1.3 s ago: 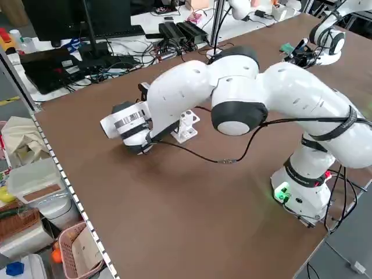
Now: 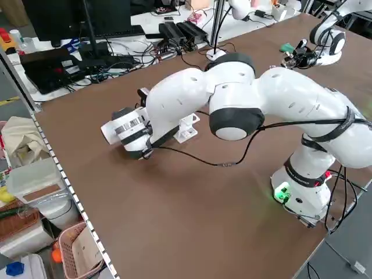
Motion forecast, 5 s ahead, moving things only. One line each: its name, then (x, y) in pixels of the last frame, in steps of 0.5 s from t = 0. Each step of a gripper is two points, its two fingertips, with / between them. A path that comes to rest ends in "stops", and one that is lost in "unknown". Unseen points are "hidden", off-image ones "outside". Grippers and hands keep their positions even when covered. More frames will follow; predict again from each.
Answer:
left gripper: (177, 95)/(181, 98) (176, 94)/(182, 99) (175, 92)/(183, 100) (174, 91)/(184, 102) (174, 76)/(184, 85) (173, 60)/(184, 69) (183, 41)/(192, 50) (198, 21)/(206, 29) outside outside outside

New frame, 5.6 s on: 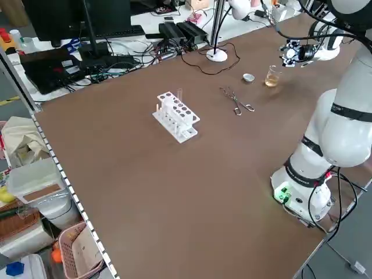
small clear glass beaker: (283, 58) (283, 57) (284, 54) (287, 47) (290, 40) (295, 37) (305, 40) (316, 43) (322, 44) (328, 45) (329, 47)
right gripper: (282, 51)/(284, 63) (282, 51)/(284, 62) (282, 48)/(285, 59) (285, 42)/(287, 53) (288, 35)/(289, 47) (294, 32)/(293, 44) (305, 32)/(302, 47) (316, 33)/(310, 50) (319, 38)/(321, 47) (322, 43)/(331, 46) (324, 45)/(333, 49)

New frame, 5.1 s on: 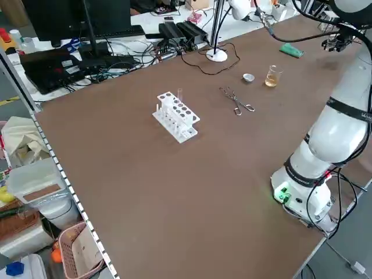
small clear glass beaker: (330, 47) (327, 50) (325, 53) stops
right gripper: (324, 45)/(333, 49) (321, 48)/(331, 52) (318, 50)/(329, 55) (318, 52)/(329, 57) (318, 53)/(329, 58) (318, 53)/(329, 58) stops

